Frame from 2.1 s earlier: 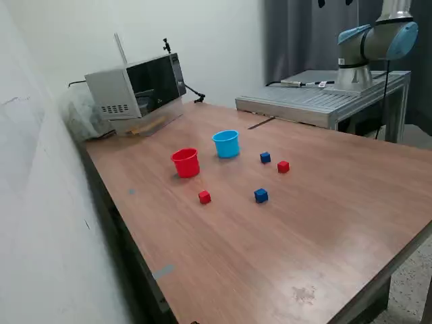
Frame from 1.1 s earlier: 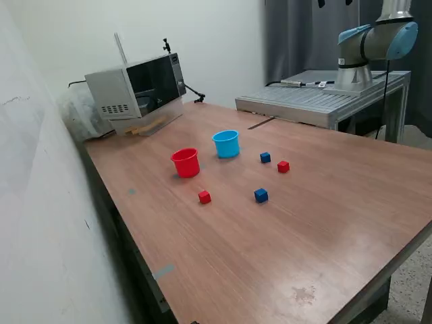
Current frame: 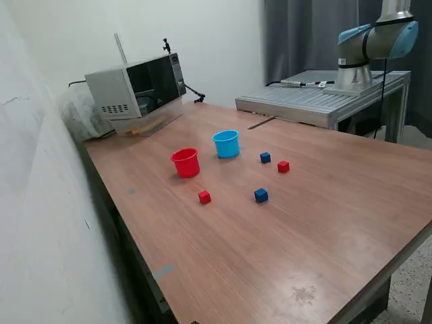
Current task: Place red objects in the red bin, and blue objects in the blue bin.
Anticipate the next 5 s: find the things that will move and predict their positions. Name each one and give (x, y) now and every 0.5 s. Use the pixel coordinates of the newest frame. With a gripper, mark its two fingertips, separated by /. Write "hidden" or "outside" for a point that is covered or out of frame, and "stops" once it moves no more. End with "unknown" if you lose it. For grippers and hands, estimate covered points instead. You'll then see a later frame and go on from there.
blue cube: (265, 157) (265, 157) (265, 157) (265, 157) (265, 157) (265, 157) (265, 157) (265, 157) (264, 153) (253, 134) (234, 122)
gripper: outside (286, 60)/(308, 58) (266, 111)/(278, 117) (262, 127)/(274, 135) (262, 140)/(273, 149) (261, 145)/(272, 156) (259, 147)/(270, 158) (262, 156)/(262, 156) (262, 156)/(262, 156) (252, 131)/(252, 131) (229, 121)/(229, 121)

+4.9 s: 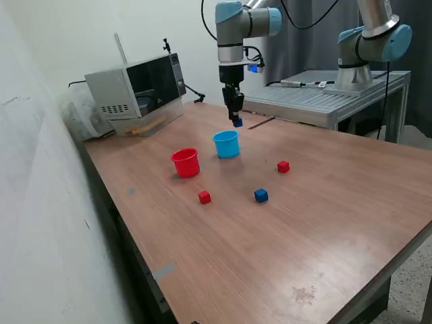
blue cube: (238, 122) (222, 126) (223, 139) hidden hidden hidden hidden hidden hidden hidden hidden
gripper: (235, 121)/(235, 121) (217, 122)/(217, 122) (217, 118)/(221, 122) (229, 85)/(241, 89) (266, 28)/(292, 24) (262, 51)/(291, 46) (266, 140)/(292, 146) (262, 175)/(285, 186) (253, 181)/(274, 193) (249, 185)/(268, 198) (257, 199)/(257, 199)

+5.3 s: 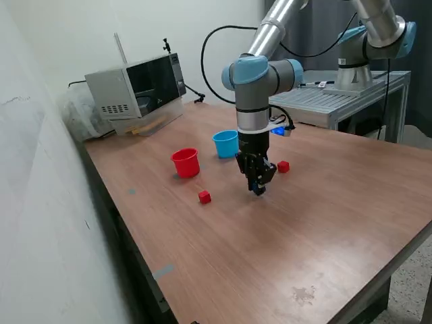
blue cube: (259, 188) (264, 142) (229, 126) (221, 124) (226, 134) (229, 140) stops
gripper: (257, 192)/(257, 192) (263, 147)/(263, 147) (228, 129)/(228, 129) (220, 127)/(220, 127) (225, 129)/(225, 129) (217, 110)/(225, 117) (239, 65)/(257, 67) (272, 47)/(300, 44) (273, 93)/(300, 93) (275, 135)/(300, 139) (277, 150)/(302, 155)

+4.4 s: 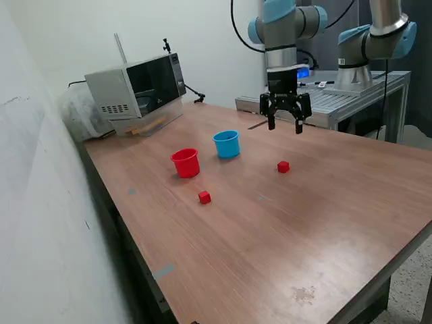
red cube: (283, 167) (283, 167) (283, 167) (282, 167) (282, 167) (276, 153) (266, 130) (257, 106) (227, 110) (190, 130) (186, 143)
gripper: (274, 130)/(299, 133) (277, 148)/(302, 153) (273, 155)/(296, 161) (270, 158)/(292, 164) (278, 165)/(287, 168) (281, 167)/(281, 167) (280, 120)/(280, 120) (274, 97)/(274, 97) (216, 116)/(216, 116) (191, 135)/(191, 135) (186, 146)/(186, 146)

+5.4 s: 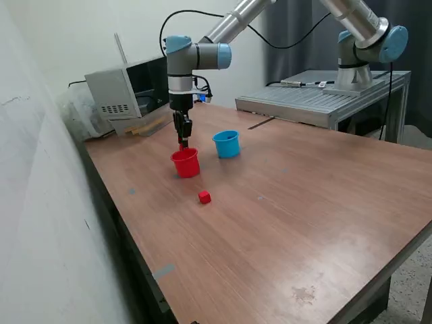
gripper: (183, 146)/(183, 146) (179, 135)/(187, 143) (191, 93)/(204, 97) (219, 61)/(239, 61) (230, 70)/(252, 70) (214, 138)/(234, 146) (205, 164)/(220, 175) (201, 175)/(217, 187) (197, 182)/(211, 194) (197, 185)/(211, 198) (201, 194)/(201, 194)

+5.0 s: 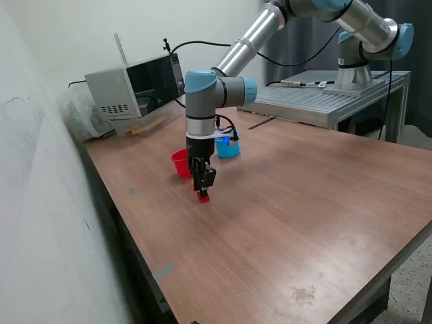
red cube: (203, 196) (202, 185) (200, 171) (191, 144) (187, 138) (186, 146) (185, 155) hidden hidden hidden hidden
gripper: (201, 194)/(201, 194) (202, 194)/(202, 194) (200, 166)/(200, 166) (196, 135)/(196, 135) (180, 134)/(180, 134) (183, 147)/(183, 147) (183, 148)/(183, 148) (189, 110)/(199, 117) (235, 45)/(251, 47) (286, 6)/(307, 4) (324, 4)/(350, 2)

